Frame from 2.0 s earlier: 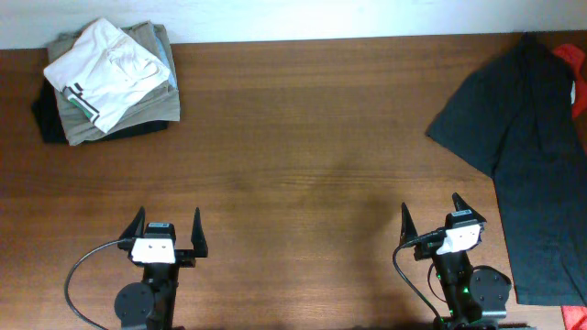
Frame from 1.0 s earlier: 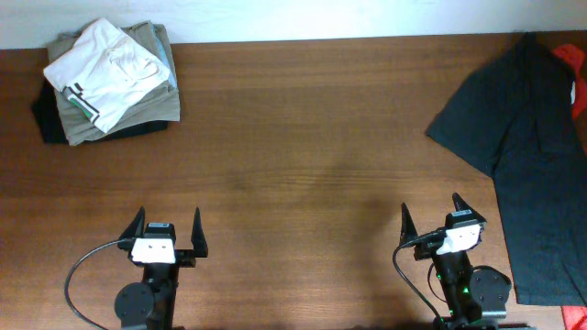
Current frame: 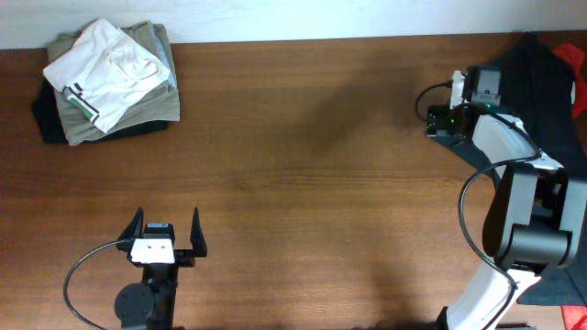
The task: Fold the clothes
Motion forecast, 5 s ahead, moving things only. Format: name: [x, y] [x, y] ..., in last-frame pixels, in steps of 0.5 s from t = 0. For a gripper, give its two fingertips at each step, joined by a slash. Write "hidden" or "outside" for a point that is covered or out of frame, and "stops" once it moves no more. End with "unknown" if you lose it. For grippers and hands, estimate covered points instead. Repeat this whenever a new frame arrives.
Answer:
dark green T-shirt: [534, 163] [534, 163] [449, 174] [393, 193] [336, 212] [315, 220] stops
red T-shirt: [576, 174] [576, 174] [486, 197] [451, 179] [416, 161] [426, 160] [467, 169] [503, 175] [520, 170] [536, 166] [539, 165]
robot's right gripper: [434, 122]/[470, 122] [421, 128]/[443, 127] [350, 54]/[350, 54] [244, 95]/[244, 95] [321, 105]/[344, 103] [361, 133]/[361, 133] [504, 150]/[504, 150] [552, 87]/[552, 88] [483, 198]/[484, 198] outside [419, 86]/[459, 100]

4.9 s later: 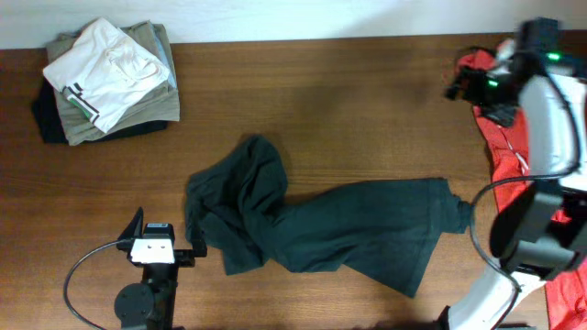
dark green T-shirt: [317, 220] [317, 220] [317, 220] [317, 220] [317, 220] [317, 220] [317, 220] [319, 217] [309, 200] [287, 179] [279, 177]
robot's left gripper: [142, 210]/[193, 209] [142, 210]/[193, 209] [154, 202]/[205, 208] [201, 149]/[236, 167] [269, 194]/[307, 209] [285, 189]/[287, 190] [275, 199]/[303, 213] [280, 205]/[282, 205] [264, 167]/[264, 167] [201, 130]/[227, 129] [171, 152]/[215, 144]
robot's right gripper: [436, 91]/[474, 109] [423, 86]/[463, 100] [423, 86]/[463, 100] [423, 87]/[464, 101] [423, 87]/[464, 101] [423, 87]/[464, 101] [423, 87]/[464, 101] [423, 87]/[463, 101] [400, 113]/[435, 131] [327, 237]/[367, 235] [319, 249]/[347, 242]

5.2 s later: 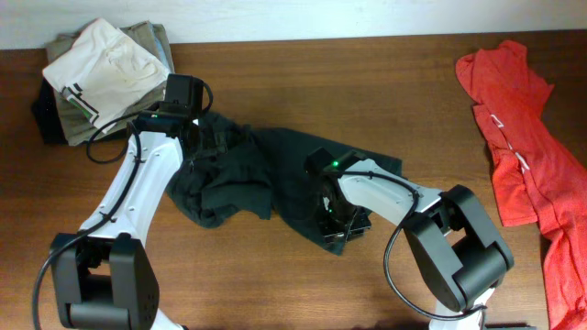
dark green T-shirt: [279, 177] [312, 182] [362, 201] [361, 178] [346, 149] [330, 156] [330, 156] [330, 156] [334, 140] [335, 55] [324, 106]
robot's left gripper: [171, 152]/[215, 144] [183, 154]/[226, 145] [237, 205]/[274, 204] [252, 203]/[252, 203] [153, 163]/[153, 163] [165, 164]/[165, 164] [164, 161]/[164, 161] [167, 157]/[167, 157] [97, 167]/[97, 167] outside [203, 154]/[203, 154]
robot's right gripper: [338, 243]/[345, 241] [473, 162]/[474, 162] [491, 144]/[491, 144] [481, 120]/[481, 120] [436, 68]/[467, 91] [428, 154]/[470, 174] [415, 194]/[443, 213] [427, 212]/[427, 212] [554, 122]/[554, 122] outside [441, 167]/[441, 167]

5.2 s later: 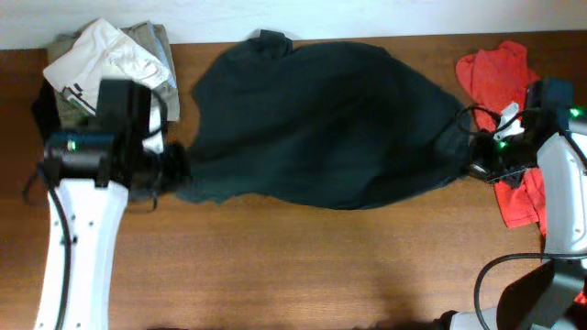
dark green T-shirt: [319, 126] [310, 162] [311, 152] [312, 146] stops
robot's left gripper: [177, 182]/[177, 182] [182, 271]/[182, 271] [183, 196]/[183, 196] [192, 157]/[192, 157] [172, 162]/[205, 140] [221, 221]/[257, 202] [246, 199]/[246, 199] [250, 141]/[255, 139] [211, 184]/[235, 174] [211, 141]/[232, 133] [201, 148]/[233, 136]
robot's right gripper: [463, 171]/[464, 171] [486, 236]/[486, 236] [491, 204]/[491, 205] [472, 185]/[472, 185] [461, 168]/[486, 199] [413, 136]/[445, 158] [415, 140]/[448, 162] [416, 140]/[449, 162] [409, 175]/[443, 198] [406, 181]/[439, 203] [405, 186]/[429, 204]

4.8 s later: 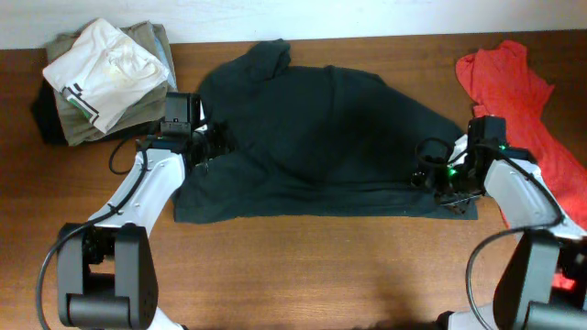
dark green T-shirt: [312, 145] [312, 145] [310, 144] [309, 144] [306, 147] [305, 148] [305, 154] [306, 164] stops
robot's left gripper: [201, 147]/[232, 136] [201, 148]/[233, 136] [210, 137]/[234, 131] [281, 189]/[281, 189] [216, 186]/[216, 186] [209, 198]/[212, 197] [204, 236]/[204, 236] [172, 184]/[207, 169] [256, 61]/[290, 66] [260, 73]/[276, 76] [259, 73]/[277, 76]
robot's right gripper: [408, 183]/[434, 202] [413, 179]/[428, 189] [426, 150]/[451, 164] [426, 196]/[431, 199] [451, 220]/[451, 220] [429, 203]/[429, 203] [423, 222]/[423, 223] [454, 167]/[491, 192] [423, 145]/[462, 165] [424, 94]/[459, 109] [425, 132]/[444, 141]

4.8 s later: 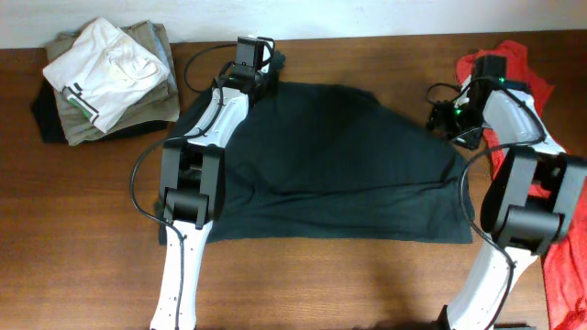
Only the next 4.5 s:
dark green T-shirt: [306, 166] [306, 165] [316, 190] [315, 193] [314, 197] [313, 199] [311, 202] [308, 202] [296, 196] [285, 189]
robot's left gripper: [259, 74]/[277, 76] [265, 74]/[267, 74] [225, 140]/[232, 141] [216, 151]/[239, 154] [236, 151]/[240, 151] [208, 194]/[217, 195] [187, 209]/[215, 211] [215, 189]/[215, 189] [171, 182]/[171, 182] [202, 202]/[202, 202]
robot's right gripper: [426, 129]/[452, 141] [430, 135]/[430, 135] [446, 159]/[446, 159] [433, 159]/[475, 176] [415, 169]/[415, 169] [436, 191]/[436, 191] [440, 209]/[463, 228] [407, 224]/[407, 224] [421, 148]/[421, 148] [408, 202]/[408, 202]

